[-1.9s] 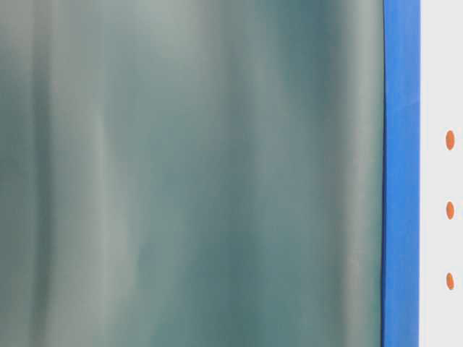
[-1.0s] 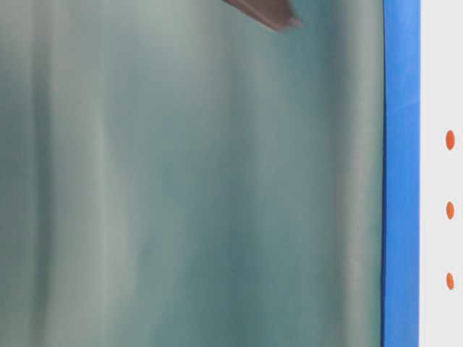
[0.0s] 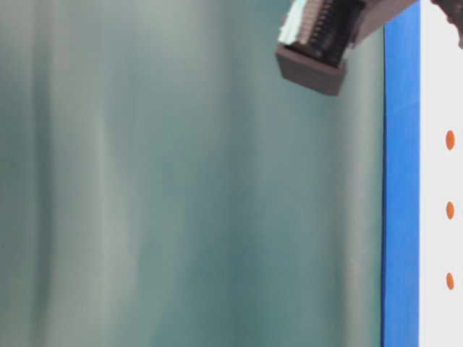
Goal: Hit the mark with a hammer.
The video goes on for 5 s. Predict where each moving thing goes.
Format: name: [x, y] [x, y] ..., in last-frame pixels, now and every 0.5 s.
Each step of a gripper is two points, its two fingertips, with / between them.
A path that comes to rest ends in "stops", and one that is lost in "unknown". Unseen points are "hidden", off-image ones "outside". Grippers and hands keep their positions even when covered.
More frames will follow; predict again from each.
wooden mallet: hidden hidden hidden [410, 261] [370, 246] [329, 231] [272, 228] [253, 228] [252, 228] [248, 227] [247, 226]
right gripper: outside outside outside [437, 152]/[415, 154] [390, 159]/[373, 160] [342, 166]/[331, 166] [287, 184]/[261, 185] [268, 191]/[241, 194] [268, 191]/[241, 194] [265, 191]/[237, 194] [263, 192]/[236, 194]

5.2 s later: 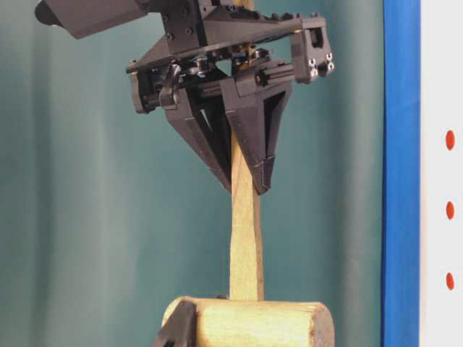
wooden mallet: [247, 226] [251, 227] [258, 228] [278, 231] [286, 233] [288, 233] [288, 233] [290, 233] [292, 213] [292, 187] [291, 174]
right gripper: [263, 192]/[236, 194] [268, 193]/[241, 195] [276, 195]/[248, 197] [291, 183]/[246, 191] [308, 185]/[263, 192] [324, 196]/[293, 200] [333, 204]/[316, 208] [333, 203]/[317, 207] [333, 176]/[317, 179] [331, 141]/[318, 145] [327, 125]/[316, 129]
left gripper: [188, 302]/[221, 297] [197, 291]/[224, 289] [204, 290]/[228, 288] [222, 293]/[236, 289] [233, 297]/[235, 290] [236, 299]/[231, 290] [236, 299]/[231, 289] [242, 301]/[237, 290] outside outside outside

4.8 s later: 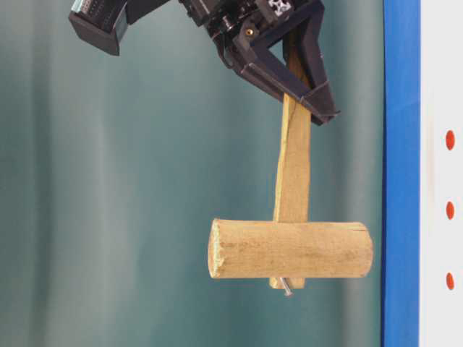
wooden mallet: [293, 170] [287, 182] [301, 200] [394, 206] [329, 192] [305, 152] [295, 118] [285, 83] [341, 82] [367, 82] [294, 95]
right gripper: [331, 119]/[318, 123] [321, 136]/[311, 138] [332, 156]/[323, 158] [442, 155]/[434, 158] [362, 147]/[355, 150] [339, 103]/[332, 105] [332, 67]/[325, 70] [325, 32]/[317, 36] [386, 23]/[379, 27] [415, 20]/[407, 24] [335, 43]/[327, 47]

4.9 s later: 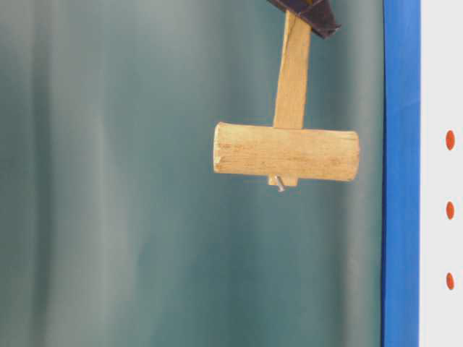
wooden mallet: [292, 84] [303, 139] [313, 194] [314, 207] [313, 208] [313, 208] [313, 209] [319, 212] [347, 227] [334, 235] [320, 244]
right gripper: [333, 32]/[325, 35] [343, 89]/[335, 93] [354, 147]/[346, 151] [355, 160]/[347, 164] [354, 161]/[346, 165] [354, 161]/[346, 165] [353, 162]/[346, 166] [353, 163]/[346, 166] [356, 169]/[345, 172] [371, 174]/[348, 176] [385, 180]/[350, 180]
left gripper: outside outside outside outside outside [272, 271]/[267, 265] [276, 270]/[271, 265] [278, 271]/[274, 267] [291, 278]/[288, 277] [277, 288]/[281, 291] [263, 298]/[273, 304]

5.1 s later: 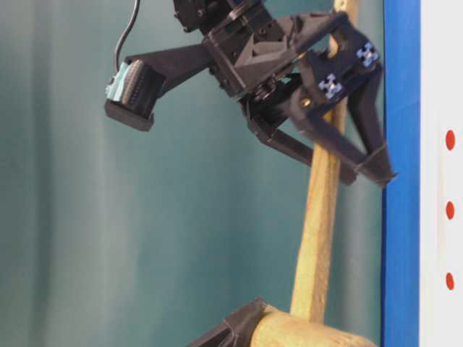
wooden mallet: [317, 246] [320, 247] [327, 246] [318, 223] [309, 193] [350, 202] [419, 231] [447, 329] hidden hidden hidden
right gripper: [389, 181]/[351, 181] [386, 184]/[365, 188] [387, 183]/[369, 188] [372, 150]/[356, 156] [362, 112]/[347, 119] [400, 92]/[390, 97] [462, 76]/[462, 76] [462, 119]/[462, 112] outside outside outside
left gripper: [259, 301]/[271, 308] [266, 303]/[277, 310] [272, 305]/[283, 311] outside outside outside outside outside outside outside outside

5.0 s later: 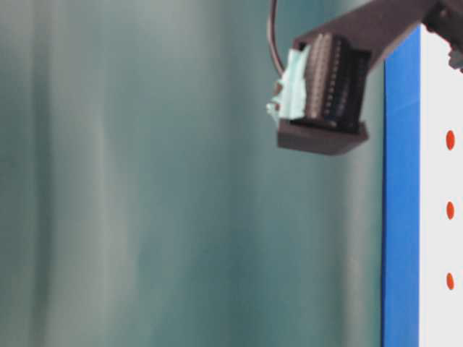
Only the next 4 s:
right gripper: outside [462, 137]/[462, 134] [379, 151]/[348, 148] [302, 96]/[287, 98] [233, 8]/[227, 10] outside outside outside outside

